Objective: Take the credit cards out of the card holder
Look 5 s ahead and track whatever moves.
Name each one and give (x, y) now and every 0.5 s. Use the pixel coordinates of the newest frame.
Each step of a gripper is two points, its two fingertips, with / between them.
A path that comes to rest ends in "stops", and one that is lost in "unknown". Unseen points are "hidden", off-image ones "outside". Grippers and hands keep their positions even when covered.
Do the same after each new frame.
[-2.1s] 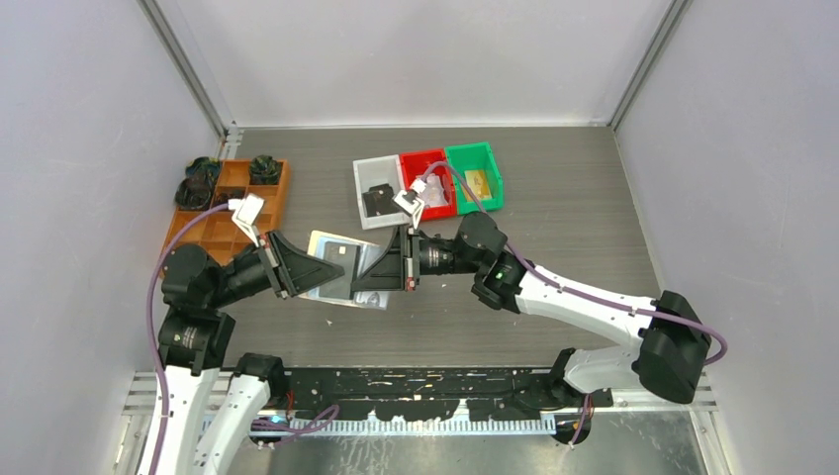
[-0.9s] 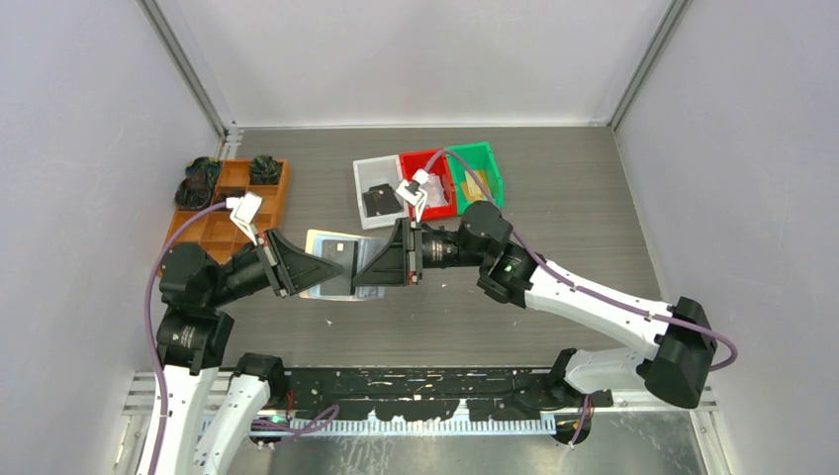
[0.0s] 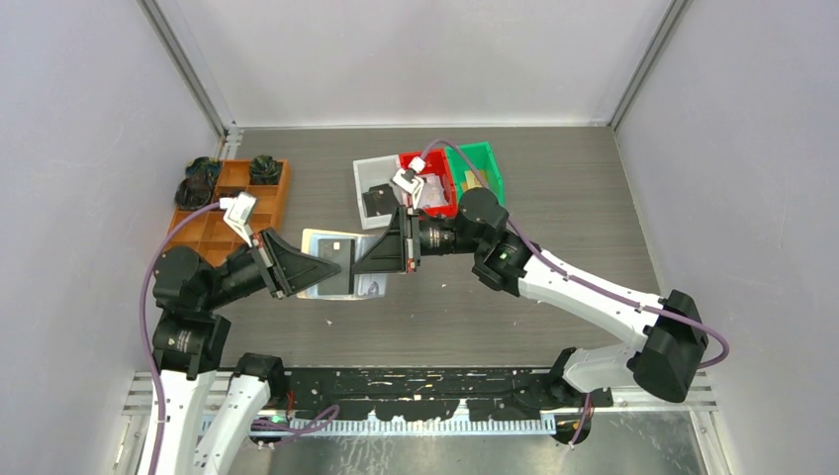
beige card holder with clear sleeves: (343, 265) (343, 265) (343, 263) (341, 262) (337, 261) (339, 266) (338, 264) (338, 261) (334, 252) stops
black credit card: (336, 266) (336, 267) (335, 266) (334, 264) (330, 263) (333, 267) (335, 266) (339, 264) (347, 259) (346, 257) (371, 254)
silver-white credit card: (371, 266) (370, 267) (369, 266) (368, 264) (365, 263) (367, 270) (365, 273) (364, 271) (359, 262) (358, 259) (354, 257)
robot's left gripper: (339, 263)/(339, 264) (339, 262)/(339, 262) (338, 261)/(339, 262) (338, 260)/(338, 261) (334, 258)/(335, 259) (336, 262)/(336, 262) (335, 258)/(336, 258) (334, 254)/(335, 254) (329, 245)/(329, 245) stops
robot's right gripper: (352, 268)/(352, 268) (359, 272)/(359, 272) (354, 264)/(354, 264) (347, 266)/(349, 265) (344, 265)/(344, 265) (347, 270)/(347, 270) (349, 270)/(349, 270) (352, 268)/(352, 268) (354, 264)/(353, 264) (348, 260)/(346, 259) (375, 256)/(375, 256)

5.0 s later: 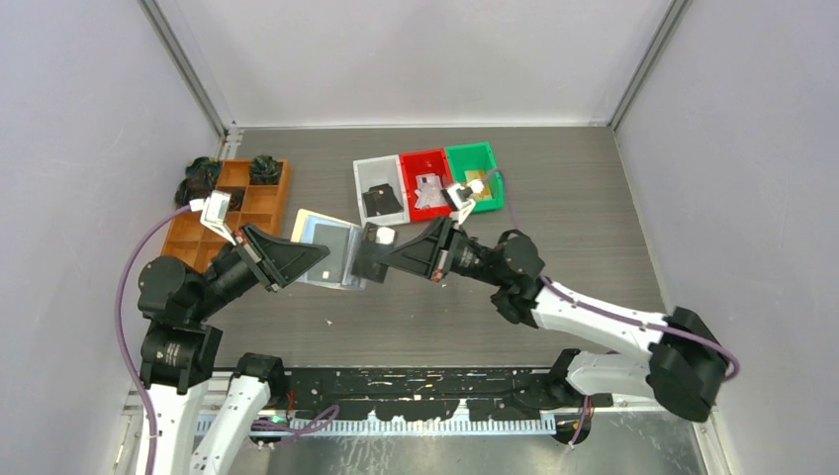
beige card holder with clear sleeves: (329, 249) (333, 253) (333, 256) (334, 257) (334, 259) (332, 260) (328, 257) (328, 253) (330, 253) (333, 257) (344, 281)
black credit card: (374, 253) (399, 208) (385, 196) stops
silver-white credit card: (354, 257) (358, 260) (358, 263) (359, 265) (359, 266) (359, 266) (355, 263) (357, 258) (360, 257) (362, 258) (370, 274)
robot's left gripper: (326, 244)/(327, 244) (324, 246)/(326, 247) (324, 251)/(326, 252) (325, 252)/(326, 253) (324, 252)/(325, 254) (323, 254)/(324, 256) (322, 252)/(323, 254) (320, 247)/(321, 249) (319, 246)/(320, 248) (316, 245)/(324, 257) (318, 259)/(332, 286)
robot's right gripper: (379, 255)/(379, 255) (405, 191)/(406, 191) (389, 203)/(389, 203) (381, 192)/(384, 192) (364, 176)/(385, 177) (383, 193)/(385, 184) (368, 274)/(366, 262) (354, 272)/(355, 262) (353, 271)/(343, 262) (354, 268)/(354, 266) (374, 292)/(376, 289)

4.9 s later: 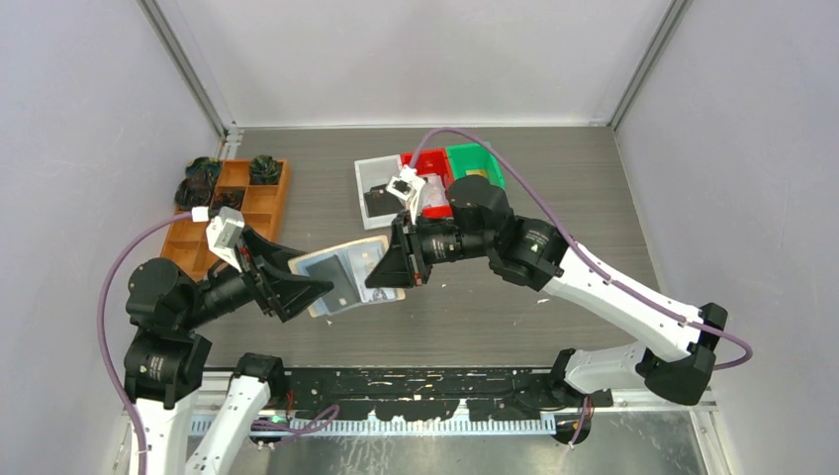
beige card holder with clear sleeves: (346, 276) (336, 306) (330, 322) (330, 307) (329, 284) (327, 273) (324, 270) (341, 286) (362, 306) (360, 298) (356, 288)
silver-white credit card: (372, 269) (361, 296) (355, 311) (350, 294) (342, 267) (334, 252) (325, 246) (333, 264) (345, 287) (344, 281) (340, 273)
robot's left gripper: (319, 256)/(332, 278) (332, 282)/(339, 309) (342, 308)/(342, 315) (344, 303)/(344, 307) (337, 267)/(338, 270) (330, 250)/(331, 252) (326, 243)/(330, 253) (340, 267)/(341, 281) (340, 280)/(340, 291) (343, 286)/(343, 291) (342, 283)/(343, 284)
robot's right gripper: (367, 282)/(369, 279) (363, 318)/(364, 314) (346, 324)/(347, 321) (341, 317)/(345, 306) (370, 275)/(380, 247) (364, 258)/(370, 238) (344, 243)/(344, 243) (352, 264)/(352, 263) (356, 282)/(357, 280) (352, 283)/(352, 282) (345, 282)/(350, 269)

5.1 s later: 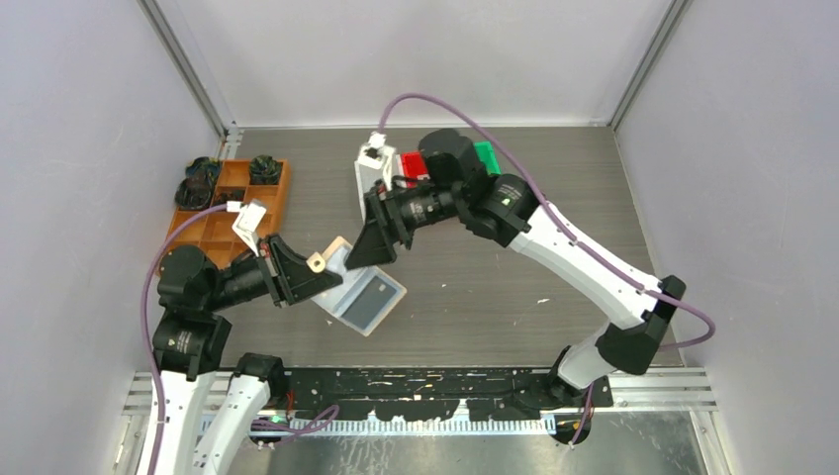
beige card holder with clear sleeves: (355, 286) (337, 251) (332, 246) (331, 243) (325, 230) (317, 219) (313, 215) (313, 216) (321, 229) (329, 242) (332, 248)
silver-white credit card: (340, 272) (320, 245) (316, 240) (314, 237) (308, 227) (300, 216) (295, 213) (294, 213) (304, 224) (312, 234) (316, 239)
robot's left gripper: (340, 273)/(341, 274) (321, 239)/(322, 239) (318, 237)/(319, 237) (319, 234)/(320, 234) (315, 224)/(316, 225) (307, 216)/(308, 217) (303, 211)/(304, 212) (301, 210)/(302, 211) (304, 215)/(306, 216) (315, 229)/(316, 229) (322, 240)/(323, 240)
robot's right gripper: (347, 263)/(357, 248) (360, 230)/(366, 228) (327, 249)/(331, 250) (327, 248)/(331, 249) (325, 235)/(326, 236) (314, 228)/(315, 229) (309, 223)/(309, 223) (306, 223)/(306, 223) (309, 231)/(309, 231) (320, 248)/(320, 248) (329, 260)/(329, 260)

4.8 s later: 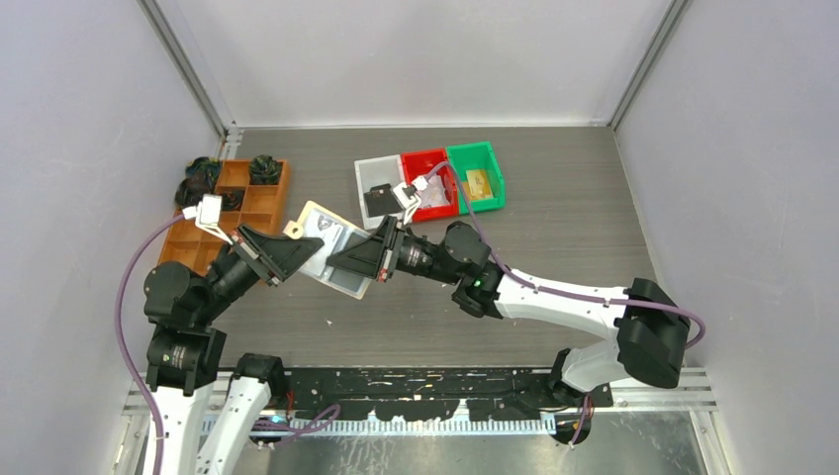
beige card holder with clear sleeves: (333, 249) (330, 247) (325, 239) (322, 237) (322, 238) (320, 238) (314, 233) (313, 235) (317, 240) (312, 237) (308, 235)
silver-white credit card: (317, 240) (314, 237) (308, 231) (306, 230) (308, 233) (307, 235) (302, 231) (301, 232) stops
robot's left gripper: (320, 238)/(322, 238) (322, 240)/(323, 240) (314, 230)/(315, 230) (304, 223)/(305, 223) (315, 237)/(316, 237) (311, 232)/(312, 232) (305, 228)/(306, 228) stops
robot's right gripper: (327, 258)/(327, 258) (330, 258)/(332, 257) (319, 242)/(322, 243) (314, 235)/(314, 235) (335, 238)/(335, 238) (328, 231)/(328, 233) (319, 228)/(318, 229) (314, 231)/(314, 231) (321, 238)/(321, 238) (331, 252)/(331, 252) (323, 255)/(322, 255)

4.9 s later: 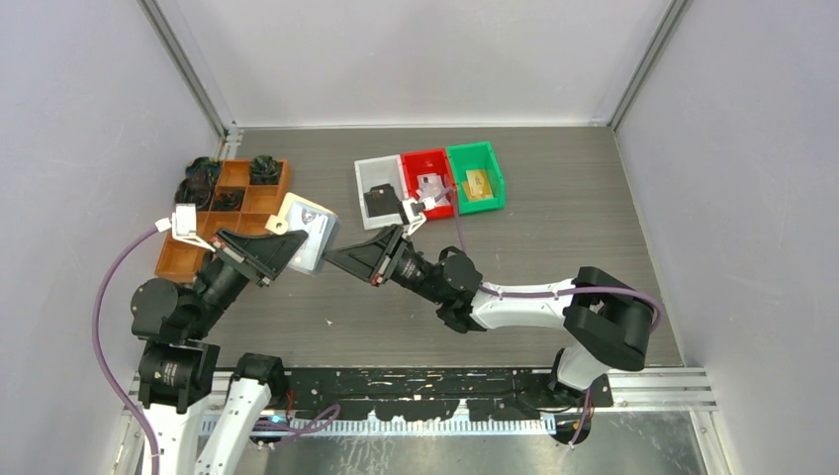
silver-white credit card: (305, 236) (306, 237) (307, 237) (301, 231) (302, 231) (310, 236) (312, 235) (311, 233) (312, 232) (327, 239) (378, 206)
robot's left gripper: (304, 229)/(305, 229) (306, 231)/(307, 231) (307, 232)/(308, 232) (299, 225)/(301, 225) (299, 226)/(301, 226) (299, 225)/(300, 224) (300, 225)/(301, 224) (297, 222)/(298, 221) (296, 221)/(296, 220) (287, 215)/(288, 214) (282, 208)/(284, 208)
robot's right gripper: (326, 254)/(324, 254) (327, 252)/(326, 251) (320, 254)/(322, 254) (307, 242)/(308, 243) (314, 245)/(314, 245) (322, 248)/(322, 248) (329, 251)/(327, 252) (327, 241)/(325, 241) (329, 242)/(329, 242) (337, 244)/(337, 244) (386, 228)/(386, 228)

